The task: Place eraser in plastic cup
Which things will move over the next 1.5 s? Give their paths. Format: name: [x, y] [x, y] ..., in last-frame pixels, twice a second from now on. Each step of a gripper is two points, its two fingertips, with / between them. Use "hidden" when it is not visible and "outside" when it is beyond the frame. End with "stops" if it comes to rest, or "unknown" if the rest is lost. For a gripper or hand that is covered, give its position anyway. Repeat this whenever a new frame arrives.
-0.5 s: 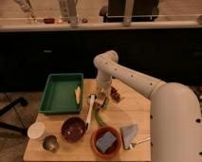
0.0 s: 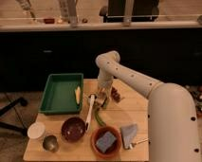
robot's right gripper: [105, 97]/[99, 94] [110, 98]/[94, 91] stops

